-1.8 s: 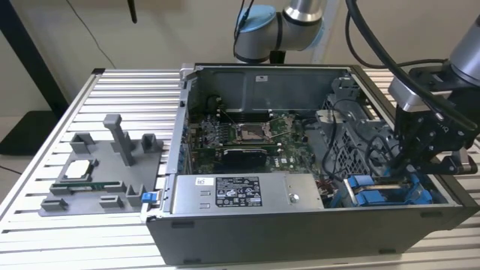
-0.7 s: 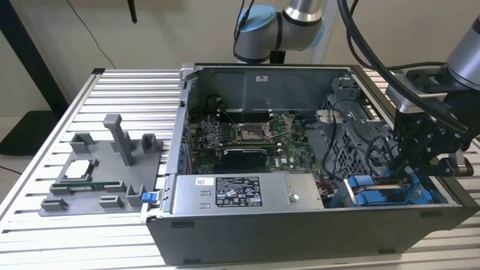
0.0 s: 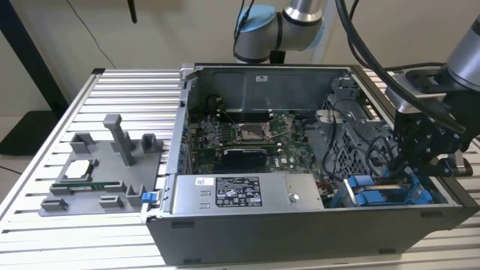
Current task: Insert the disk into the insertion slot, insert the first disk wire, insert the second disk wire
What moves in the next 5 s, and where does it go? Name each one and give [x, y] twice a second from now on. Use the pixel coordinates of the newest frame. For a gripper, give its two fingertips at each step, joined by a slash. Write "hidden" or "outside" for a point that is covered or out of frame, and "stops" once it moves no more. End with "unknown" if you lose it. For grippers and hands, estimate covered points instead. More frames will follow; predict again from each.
gripper: [400, 170]/[400, 170] [400, 171]/[400, 171] [399, 173]/[399, 173] [389, 149]/[416, 193] [391, 144]/[419, 189] [397, 136]/[427, 181] [400, 130]/[431, 175] [401, 130]/[433, 175] [406, 128]/[438, 172] [410, 126]/[442, 169] [414, 124]/[447, 167]

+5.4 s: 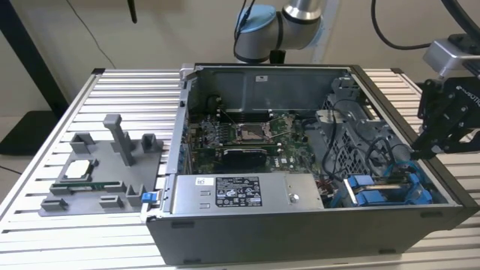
gripper: [413, 124]/[446, 167] [411, 125]/[443, 167] [411, 125]/[443, 167] [411, 126]/[443, 168] [410, 126]/[442, 168] [419, 152]/[419, 152] [419, 152]/[419, 152] [419, 152]/[419, 152] [423, 146]/[423, 146] [421, 142]/[421, 142] [413, 141]/[413, 141]

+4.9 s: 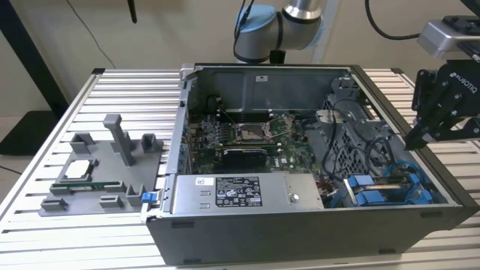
gripper: [415, 141]/[415, 141] [407, 141]/[407, 141] [397, 142]/[397, 142] [387, 142]/[387, 142] [386, 144]/[386, 144] [387, 146]/[387, 146] [388, 150]/[388, 150] [390, 153]/[390, 153] [391, 156]/[391, 156] [392, 160]/[392, 160] [392, 162]/[392, 162]

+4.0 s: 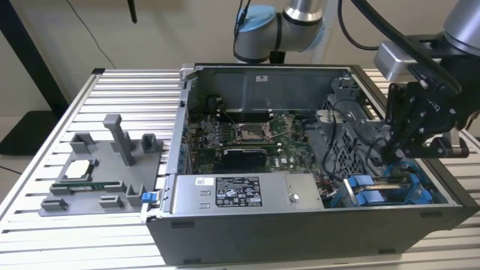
gripper: [391, 156]/[391, 156] [392, 160]/[392, 160] [392, 162]/[392, 162] [391, 164]/[391, 164] stops

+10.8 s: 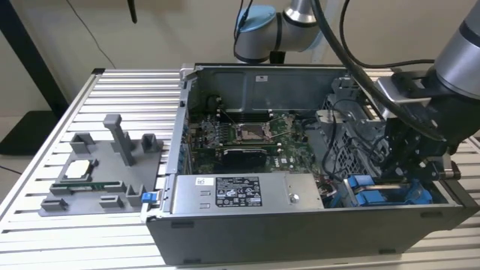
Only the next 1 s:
gripper: [384, 142]/[410, 189] [389, 134]/[417, 180] [393, 128]/[422, 176]

